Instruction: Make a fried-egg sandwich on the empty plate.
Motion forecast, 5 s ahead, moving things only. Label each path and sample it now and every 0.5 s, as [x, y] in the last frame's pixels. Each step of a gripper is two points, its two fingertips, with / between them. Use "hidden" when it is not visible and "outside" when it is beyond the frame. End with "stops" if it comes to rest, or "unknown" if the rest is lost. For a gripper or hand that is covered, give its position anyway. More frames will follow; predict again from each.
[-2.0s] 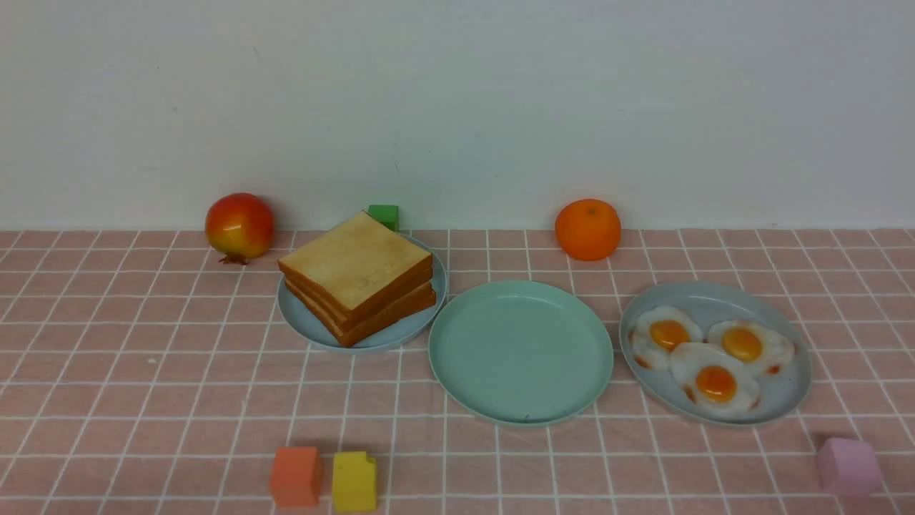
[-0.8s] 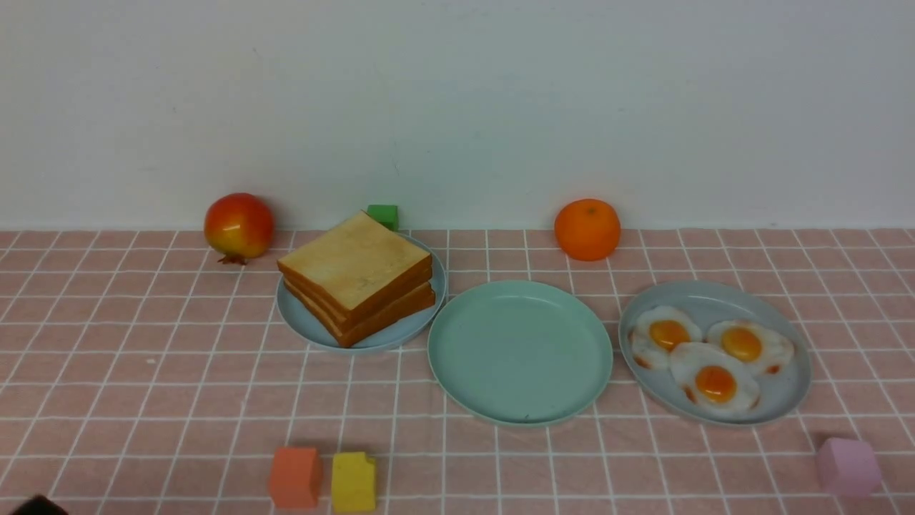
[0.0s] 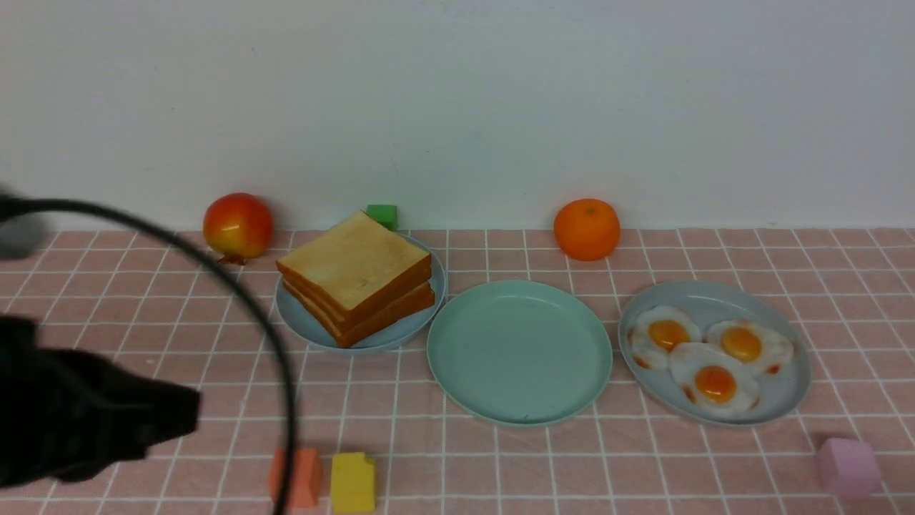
toast slice: [355, 266] [355, 266] [355, 266] [354, 265] [353, 264] [352, 263] [351, 263] [380, 261] [469, 255] [519, 338] [522, 340]
robot's left gripper: [182, 413]/[183, 413] [323, 325]/[325, 325] [330, 329]/[332, 330] [368, 274]/[370, 274] [361, 266]/[390, 286] [371, 264]/[398, 285] [376, 268]/[400, 287] [383, 272]/[394, 281] [484, 243]/[493, 251] [548, 343]/[555, 351] [546, 337]/[561, 356]

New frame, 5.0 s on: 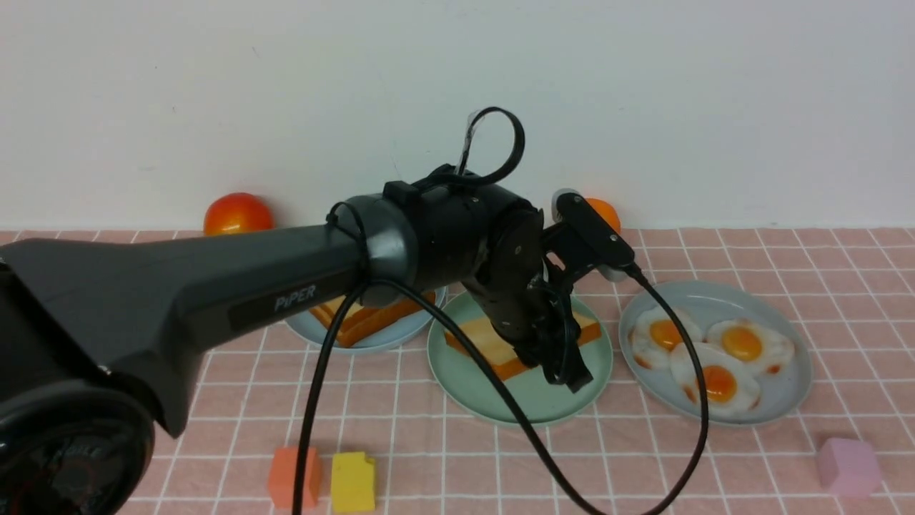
fried egg: [713, 379] [713, 379] [713, 379] [713, 379] [713, 379] [713, 379] [712, 378] [713, 369] [714, 347] [649, 326] [533, 337]
robot's left gripper: [546, 337]/[561, 356] [543, 327]/[563, 344] [474, 319]/[476, 321] outside outside outside outside outside outside outside [137, 510]/[138, 512]
robot's right gripper: outside outside [913, 410]/[914, 410] [758, 377]/[768, 375] [714, 344]/[744, 321] [699, 353]/[717, 332] [697, 355]/[709, 341] [700, 355]/[705, 349] [707, 343]/[709, 340] [708, 267]/[712, 265] [546, 326]/[551, 325]

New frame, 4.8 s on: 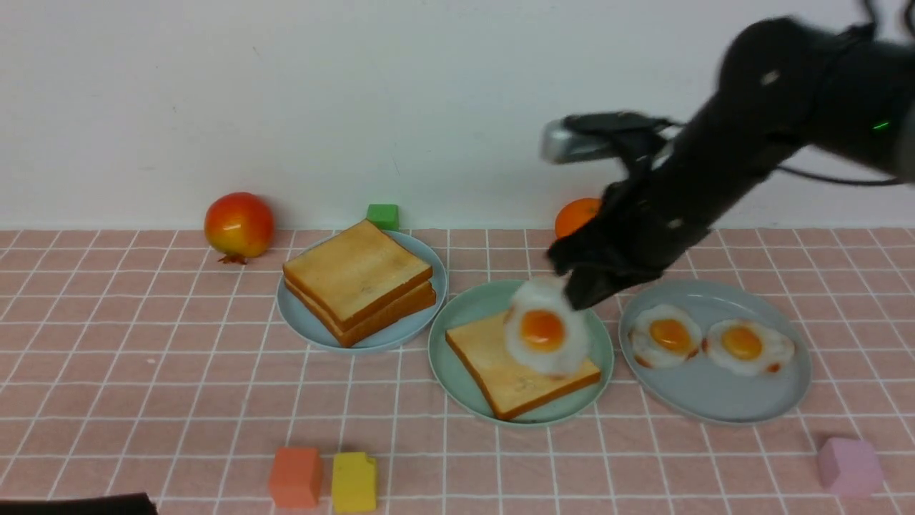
fried egg: [545, 328] [515, 352] [523, 358] [529, 363] stops
toast slice: [357, 276] [357, 276] [357, 276] [357, 276] [357, 276] [357, 276] [357, 276] [356, 267] [354, 252] [448, 257] [517, 292]
robot's left gripper: outside [136, 510]/[137, 512] [144, 514]/outside [283, 354]/[285, 355] [360, 317]/[361, 318] [358, 289]/[380, 309] [365, 295]/[386, 317] [364, 293]/[382, 314] [369, 299]/[377, 308] [400, 218]/[411, 227] [525, 346]/[531, 360]
robot's right gripper: [577, 296]/[581, 295] [538, 330]/[542, 329] [543, 313]/[579, 304] [759, 266]/[762, 265] [869, 398]/[870, 396] [866, 426]/[867, 423] [866, 426]/[867, 423] [865, 427]/[866, 424] [867, 435]/[868, 432] outside outside

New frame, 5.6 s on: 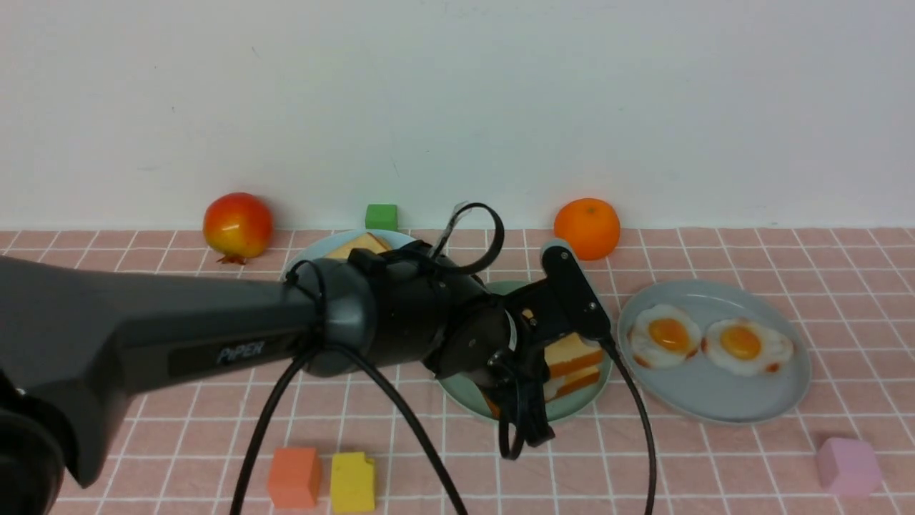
robot's left gripper: [529, 372]/[535, 385] [531, 368]/[540, 383] [523, 349]/[540, 376] [522, 194]/[524, 195] [195, 469]/[196, 470] outside outside outside outside outside outside

